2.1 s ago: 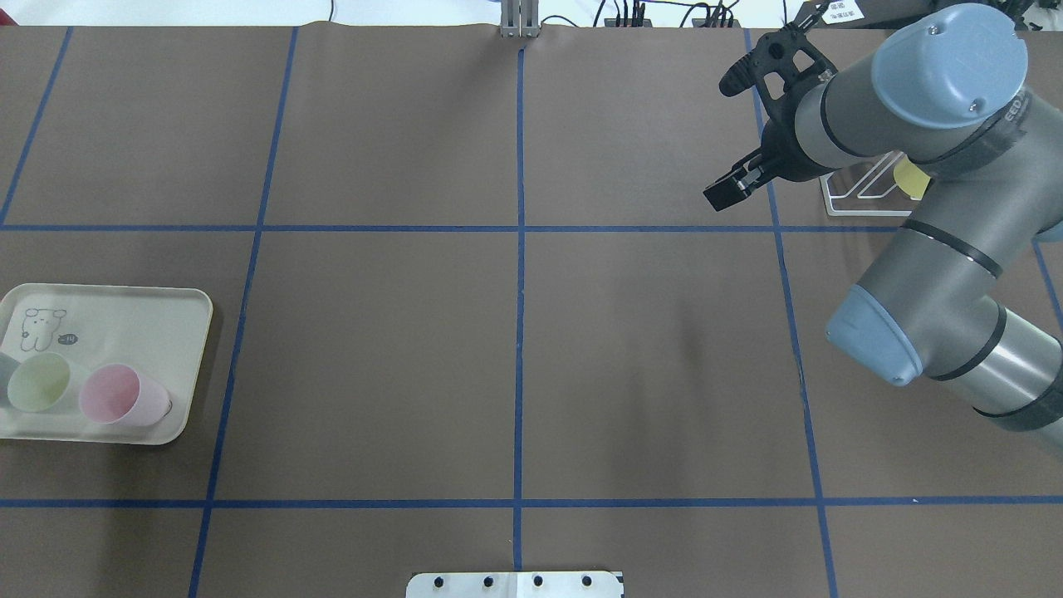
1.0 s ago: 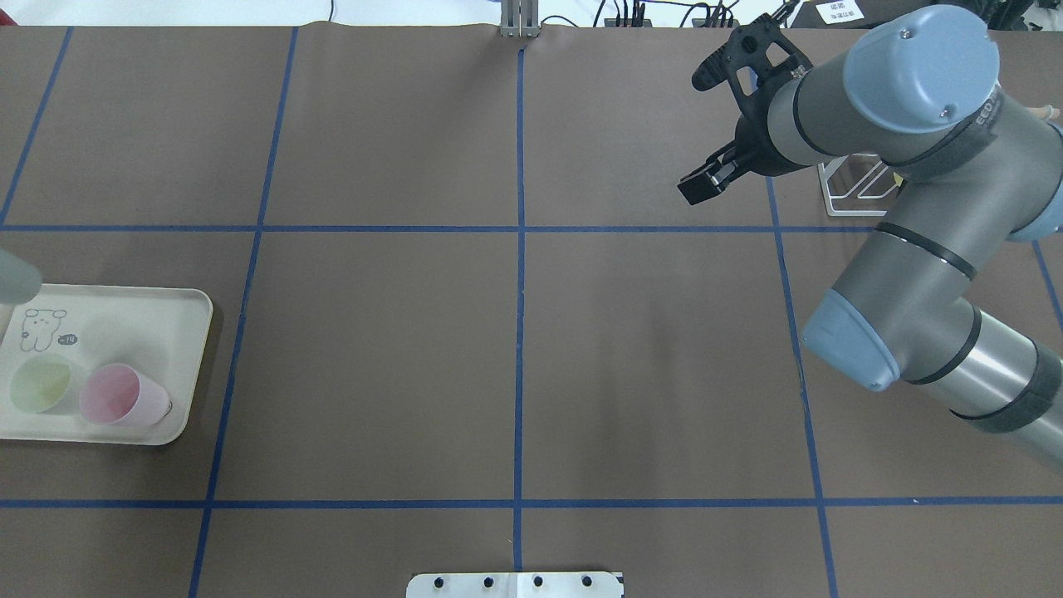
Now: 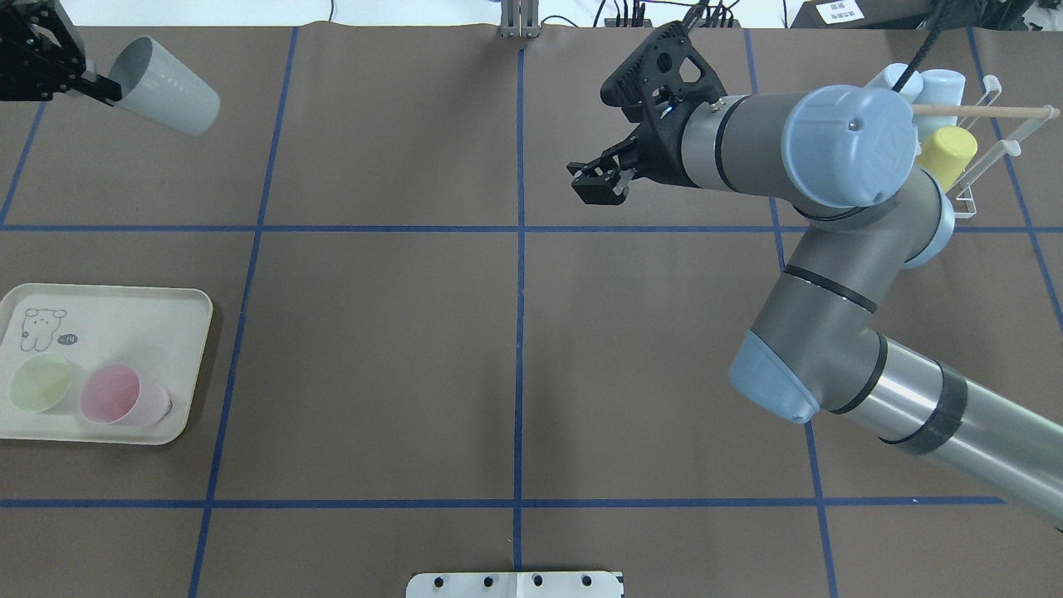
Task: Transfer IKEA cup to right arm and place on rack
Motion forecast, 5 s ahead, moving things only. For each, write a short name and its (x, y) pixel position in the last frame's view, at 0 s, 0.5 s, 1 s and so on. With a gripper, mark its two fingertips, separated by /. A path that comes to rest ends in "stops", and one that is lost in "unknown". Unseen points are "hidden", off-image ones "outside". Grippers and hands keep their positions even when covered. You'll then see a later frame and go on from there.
grey cup: (164, 86) (218, 74) (259, 107) (300, 122) (341, 135) (372, 153) (386, 154) (398, 161) (408, 171) (414, 178) (414, 180)
robot's left gripper: (118, 96)/(118, 96) (165, 83)/(166, 82) (207, 126)/(208, 125) (237, 133)/(238, 132) (298, 152)/(299, 151) (320, 168)/(321, 167) (340, 171)/(341, 169) (344, 175)/(345, 174) (359, 187)/(360, 186) (367, 194)/(368, 192) (368, 195)/(369, 193)
robot's right gripper: (573, 171)/(622, 118) (509, 182)/(561, 125) (459, 204)/(511, 141) (426, 241)/(477, 173) (411, 247)/(463, 176) (397, 242)/(450, 169) (391, 241)/(444, 166) (393, 237)/(446, 162) (392, 236)/(446, 161) (393, 235)/(445, 162) (397, 222)/(435, 169)

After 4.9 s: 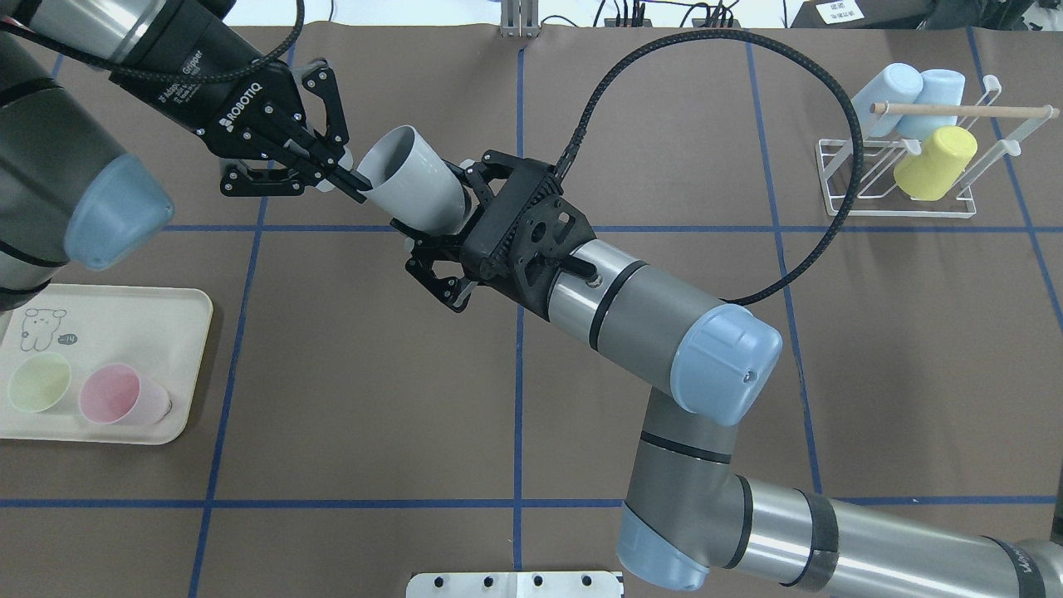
grey cup: (414, 181) (416, 179) (424, 183) (473, 156) (566, 105) (725, 55) (911, 38) (1030, 45) hidden hidden hidden
robot's left gripper: (368, 195)/(369, 193) (358, 205)/(384, 178) (303, 183)/(366, 110) (224, 140)/(280, 77) (122, 150)/(174, 118) (27, 174)/(80, 163) outside/(52, 176) outside/(51, 178) (2, 191)/(53, 182) stops
robot's right gripper: (396, 226)/(438, 167) (400, 220)/(439, 167) (411, 226)/(448, 173) (464, 209)/(499, 156) (555, 154)/(587, 101) (723, 95)/(745, 35) (942, 58)/outside outside outside outside outside

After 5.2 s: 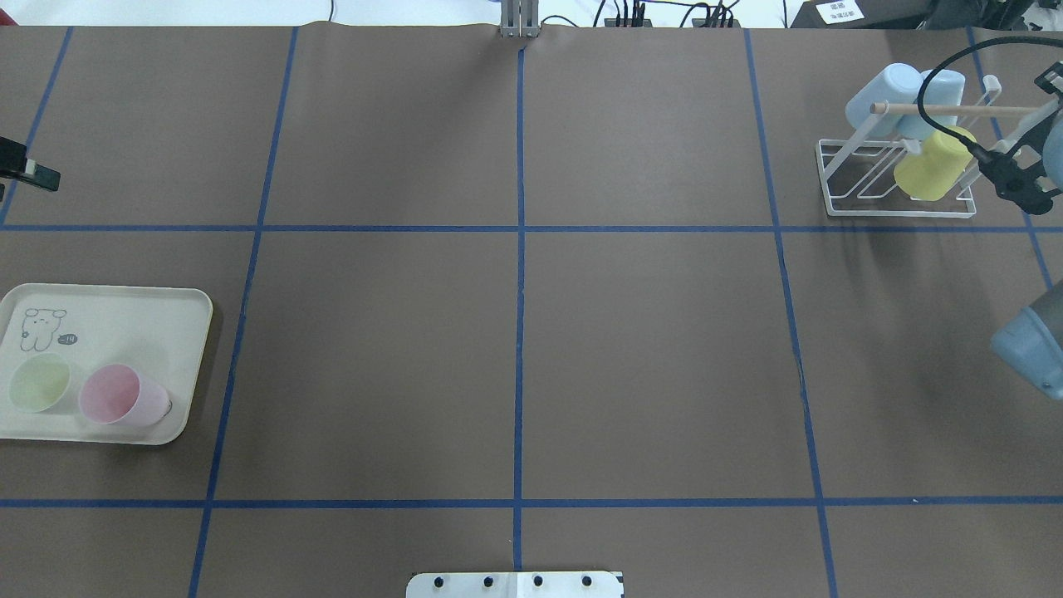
robot's left gripper: (5, 193)/(55, 184) (5, 194)/(56, 184) (6, 194)/(57, 184) (7, 193)/(58, 183) (8, 192)/(59, 182) (9, 192)/(60, 182) (9, 191)/(60, 181) (6, 191)/(58, 181) outside/(45, 202) outside/(36, 280) outside/(13, 351)
robot's right gripper: outside outside/(1053, 98) outside/(1040, 98) outside/(1032, 106) outside/(1024, 114) (1061, 143)/(1016, 114) (1061, 141)/(1003, 102) (1055, 116)/(1006, 65) (986, 135)/(981, 61) (897, 144)/(936, 75) (819, 135)/(873, 84)

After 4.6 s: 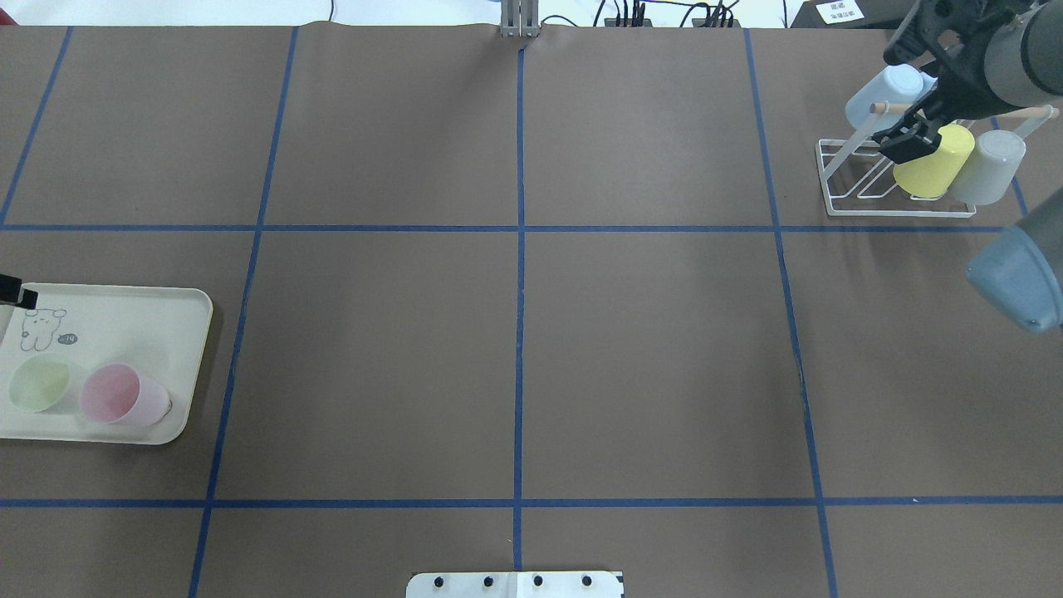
pale greenish-white cup: (45, 384) (45, 384) (45, 384) (47, 383) (49, 376) (47, 309) (108, 230) (195, 151) (272, 125) (351, 113) (406, 146)
robot's left gripper: outside/(31, 297) outside/(14, 359) outside/(27, 380) (5, 374)/(44, 380) (31, 374)/(32, 374) (2, 313)/(3, 313) (73, 228)/(74, 227) (158, 169)/(159, 168) (233, 121)/(234, 119) (313, 140)/(315, 138) (367, 173)/(369, 171)
robot's right gripper: (880, 140)/(924, 75) (804, 140)/(859, 92) (779, 163)/(832, 123) (779, 166)/(833, 126) (779, 164)/(833, 124) (769, 160)/(822, 118) (708, 142)/(758, 94) (636, 142)/(683, 87) (530, 181)/(576, 116) (466, 217)/(516, 150) (440, 219)/(492, 150)

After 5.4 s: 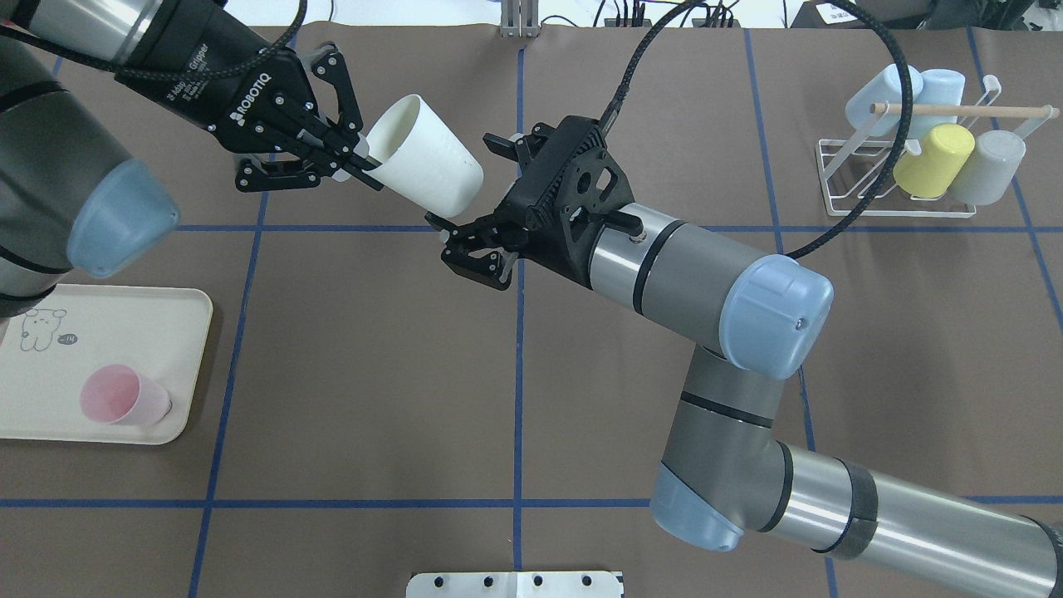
pale greenish-white cup: (425, 156) (439, 163) (443, 164) (443, 164) (443, 163) (445, 164) (459, 160) (490, 150) (593, 119) (755, 89) (865, 80)
robot's left gripper: (384, 181)/(385, 180) (401, 187)/(402, 185) (404, 189)/(405, 187) (405, 189)/(407, 187) (407, 188)/(408, 186) (411, 185)/(414, 181) (374, 194)/(426, 133) (303, 173)/(362, 105) (183, 158)/(235, 110) (60, 173)/(112, 156) outside/(14, 168)
robot's right gripper: (431, 217)/(483, 146) (430, 216)/(481, 141) (430, 218)/(479, 142) (427, 224)/(473, 151) (425, 222)/(468, 151) (429, 216)/(466, 153) (443, 217)/(475, 161) (487, 203)/(519, 147) (613, 170)/(634, 110) (779, 126)/(778, 63) (945, 95)/(919, 40)

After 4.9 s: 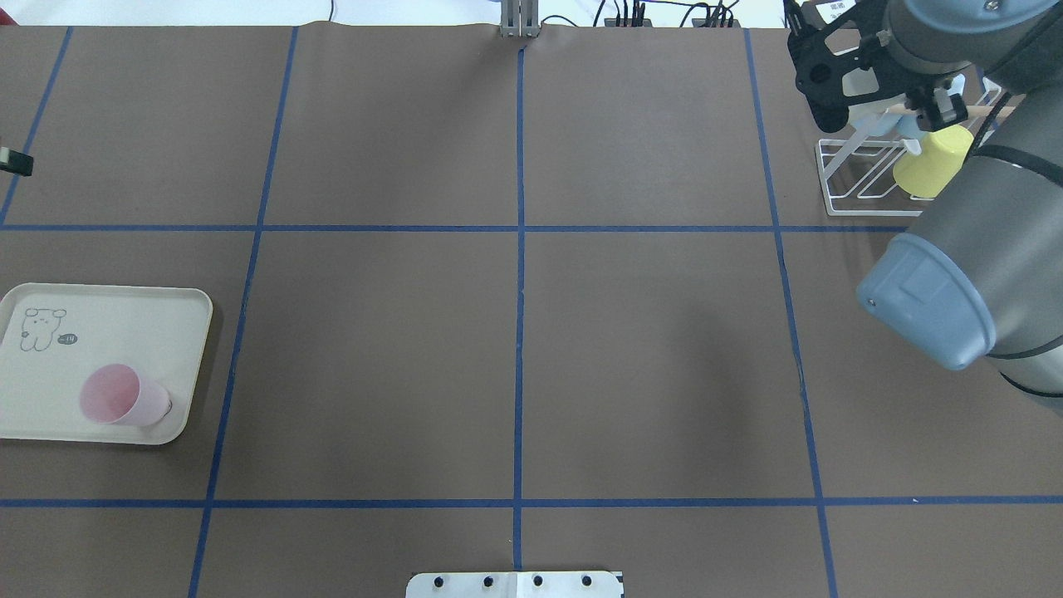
robot's left gripper: outside/(34, 168) outside stops
robot's right gripper: (908, 101)/(887, 44) (1005, 91)/(968, 45) (998, 118)/(958, 79) (981, 125)/(941, 91) (982, 116)/(941, 83) (978, 113)/(938, 82) (977, 119)/(937, 89) (967, 128)/(928, 98) (959, 119)/(921, 90) (967, 121)/(914, 81) (967, 122)/(913, 81)

